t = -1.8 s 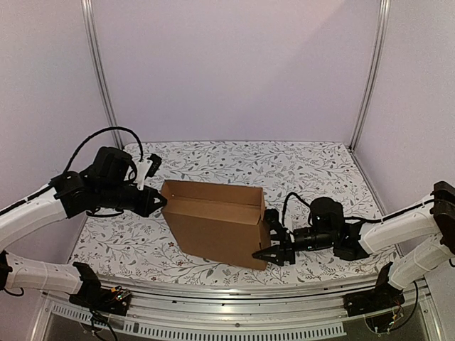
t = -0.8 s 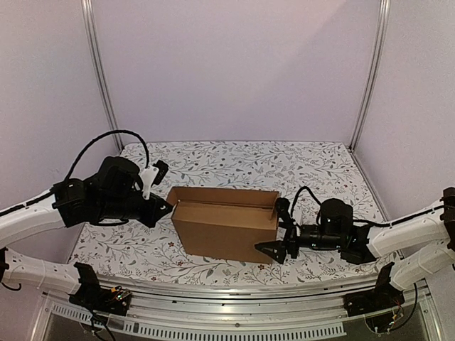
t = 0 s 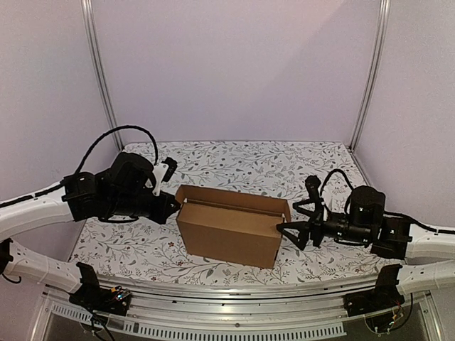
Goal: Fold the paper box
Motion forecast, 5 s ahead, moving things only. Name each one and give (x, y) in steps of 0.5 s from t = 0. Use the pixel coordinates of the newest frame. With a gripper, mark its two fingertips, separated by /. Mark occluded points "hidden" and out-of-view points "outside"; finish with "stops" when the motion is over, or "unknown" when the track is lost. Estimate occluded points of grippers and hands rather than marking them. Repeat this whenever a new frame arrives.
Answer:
brown cardboard box: (233, 226) (236, 226) (237, 227) (237, 227) (237, 228) (237, 228) (238, 229) (238, 230) (238, 232) (236, 235) (234, 238)
robot's left gripper: (179, 208)/(180, 208) (184, 207)/(184, 208) (185, 208)/(185, 208) (187, 207)/(187, 207) (189, 208)/(189, 208) (189, 209)/(189, 209) (190, 210)/(190, 210) (190, 210)/(191, 210) (192, 210)/(192, 210) (189, 213)/(194, 213) (179, 217)/(194, 220)
robot's right gripper: (277, 227)/(293, 207) (287, 212)/(298, 205) (291, 212)/(293, 211) (292, 212)/(292, 212) (291, 212)/(291, 212) (289, 214)/(289, 214) (290, 218)/(290, 218) (290, 221)/(290, 221) (290, 224)/(290, 224) (289, 225)/(289, 225) (287, 226)/(287, 226)

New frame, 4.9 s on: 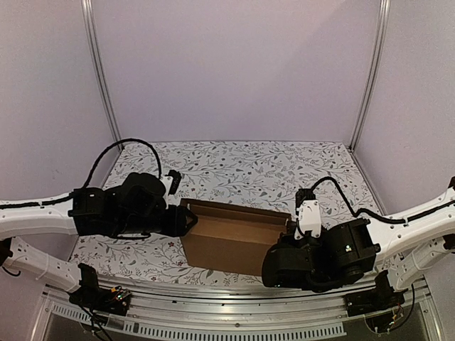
brown cardboard box: (235, 237) (232, 239) (230, 239) (230, 239) (228, 238) (224, 238) (221, 239) (219, 241) (218, 242) stops
robot's left gripper: (183, 218)/(197, 220) (165, 209)/(181, 213) (165, 214)/(175, 218) (177, 215)/(178, 216) (177, 212)/(177, 212) (172, 218)/(172, 218) (171, 220)/(171, 220) (171, 222)/(171, 222) (171, 223)/(172, 224) (167, 226)/(167, 226) (166, 227)/(166, 227)
robot's right gripper: (287, 226)/(287, 226) (285, 227)/(285, 227) (284, 227)/(284, 227) (283, 227)/(283, 227) (284, 227)/(284, 227) (277, 228)/(277, 228) (276, 228)/(276, 228) (275, 228)/(275, 228) stops

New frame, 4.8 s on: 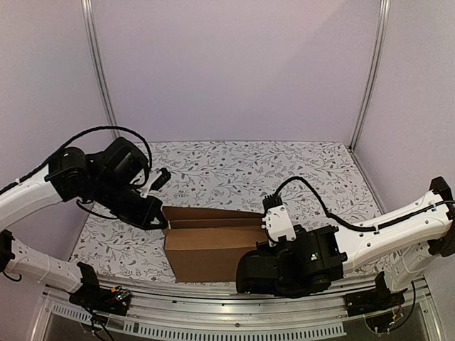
brown cardboard box: (215, 244) (215, 245) (214, 246) (214, 246) (213, 247) (212, 249) (209, 252) stops
robot's left gripper: (166, 227)/(166, 227) (164, 229)/(164, 229) (162, 230)/(163, 230) (163, 231)/(163, 231) (163, 233)/(164, 233) (162, 236)/(162, 236) (154, 241)/(154, 241) (155, 243)/(156, 243) (157, 246)/(157, 246) (155, 246)/(156, 246) (153, 246)/(153, 246)
robot's right gripper: (272, 228)/(272, 228) (271, 228)/(271, 228) (270, 228)/(270, 228) (270, 228)/(270, 228) (270, 228)/(270, 228) (269, 228)/(269, 228) (265, 229)/(265, 229) (264, 229)/(264, 229) (264, 230)/(265, 230) (257, 235)/(272, 230) (257, 237)/(280, 226)

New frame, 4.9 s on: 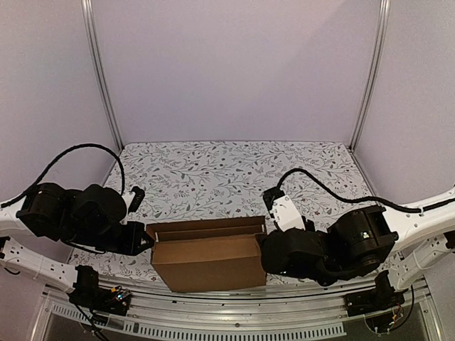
brown cardboard box: (210, 254) (213, 254) (215, 254) (219, 253) (214, 242) (209, 231) (206, 224) (205, 221) (205, 219) (200, 214) (190, 214)
robot's left gripper: (153, 246)/(153, 246) (159, 244)/(159, 244) (160, 243)/(161, 243) (165, 242)/(165, 242) (162, 241)/(162, 241) (158, 240)/(159, 240) (159, 239)/(159, 239) (161, 239)/(161, 239) (165, 237)/(165, 237) (159, 258)/(168, 260) (148, 231)/(164, 236)
robot's right gripper: (257, 237)/(280, 226) (259, 257)/(264, 250) (220, 294)/(220, 294) (182, 278)/(182, 278) (181, 265)/(181, 265) (182, 260)/(182, 260) (181, 256)/(181, 256) (183, 251)/(183, 251) (186, 249)/(186, 249) (193, 235)/(198, 229) (212, 231)/(223, 218)

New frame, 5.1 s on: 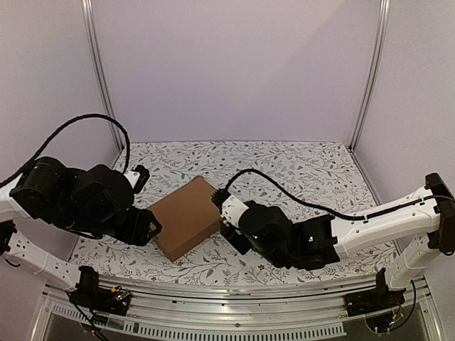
brown cardboard box: (186, 215) (186, 215) (186, 215) (186, 215) (190, 214) (200, 211) (207, 215) (210, 207) (214, 200) (219, 197) (229, 204)
robot's left gripper: (140, 223)/(161, 229) (115, 204)/(144, 204) (138, 218)/(160, 207) (144, 229)/(161, 212) (151, 230)/(166, 213) (161, 224)/(172, 210) (166, 224)/(175, 213) (159, 221)/(171, 210) (147, 211)/(162, 199) (139, 201)/(155, 190) (134, 205)/(149, 195)
robot's right gripper: (222, 220)/(238, 205) (231, 203)/(257, 182) (232, 181)/(255, 174) (215, 181)/(234, 182) (207, 191)/(224, 195) (216, 194)/(229, 200) (229, 204)/(238, 210) (231, 198)/(239, 202) (238, 184)/(247, 182) (236, 189)/(244, 172) (226, 235)/(224, 214)

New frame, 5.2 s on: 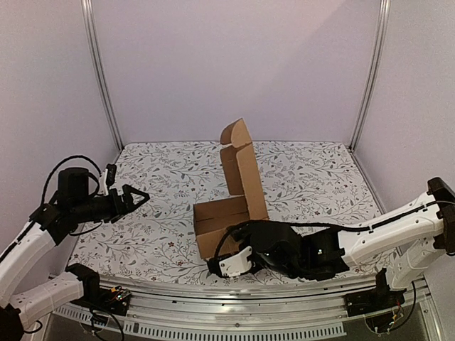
brown cardboard box: (233, 207) (250, 201) (246, 203) (245, 203) (245, 203) (245, 203) (245, 203) (243, 203) (242, 199) (242, 196) (242, 193)
robot's left gripper: (134, 207)/(149, 197) (140, 209)/(155, 198) (153, 199)/(169, 188) (178, 184)/(195, 175) (210, 154)/(211, 153) (233, 148)/(233, 148) (243, 154)/(243, 154) (242, 163)/(242, 163) (243, 163)/(243, 163) (243, 164)/(243, 164) (242, 169)/(242, 169)
robot's right gripper: (234, 245)/(230, 228) (260, 262)/(255, 232) (262, 261)/(269, 221) (279, 246)/(295, 221) (289, 237)/(292, 234) (275, 236)/(275, 236) (272, 230)/(272, 230) (269, 225)/(269, 225) (269, 217)/(269, 217) (268, 213)/(268, 213) (263, 216)/(263, 216)

